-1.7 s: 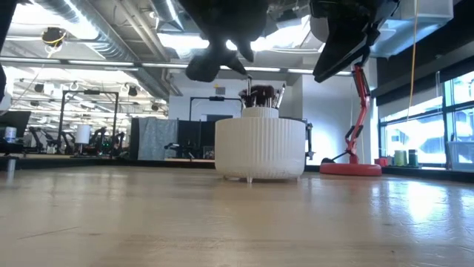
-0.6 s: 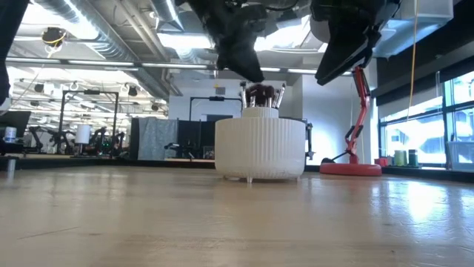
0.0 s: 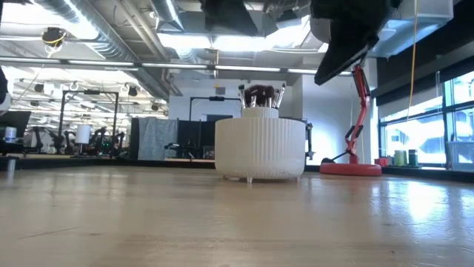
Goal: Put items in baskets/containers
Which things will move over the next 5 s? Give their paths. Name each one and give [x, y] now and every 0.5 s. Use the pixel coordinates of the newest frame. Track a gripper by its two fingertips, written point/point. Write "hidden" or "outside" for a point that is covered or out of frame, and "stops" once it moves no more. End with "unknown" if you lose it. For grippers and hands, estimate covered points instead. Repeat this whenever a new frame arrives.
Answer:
robot's left gripper: [254, 35]/[255, 34] [221, 29]/[221, 29] [181, 16]/[181, 16] [176, 20]/[176, 20] [157, 29]/[157, 29] [133, 22]/[133, 22] [129, 30]/[129, 30] [127, 41]/[127, 40] [122, 47]/[122, 46] stops
robot's right gripper: [316, 80]/[317, 83] [313, 45]/[301, 54] outside [370, 0]/[369, 1] [385, 4]/[385, 4] [394, 10]/[393, 10] [384, 25]/[384, 25] [378, 46]/[378, 47] [376, 49]/[376, 49] [373, 64]/[373, 65] [376, 62]/[375, 63]

